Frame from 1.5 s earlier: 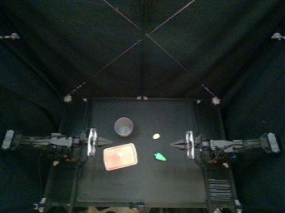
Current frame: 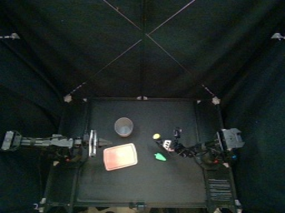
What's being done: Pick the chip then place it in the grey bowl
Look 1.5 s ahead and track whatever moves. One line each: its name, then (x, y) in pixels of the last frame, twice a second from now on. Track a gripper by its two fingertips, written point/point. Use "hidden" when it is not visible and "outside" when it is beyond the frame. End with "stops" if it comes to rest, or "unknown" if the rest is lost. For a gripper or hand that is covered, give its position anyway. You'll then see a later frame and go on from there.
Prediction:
right gripper: (157, 140)/(155, 141) (157, 135)/(155, 138) stops

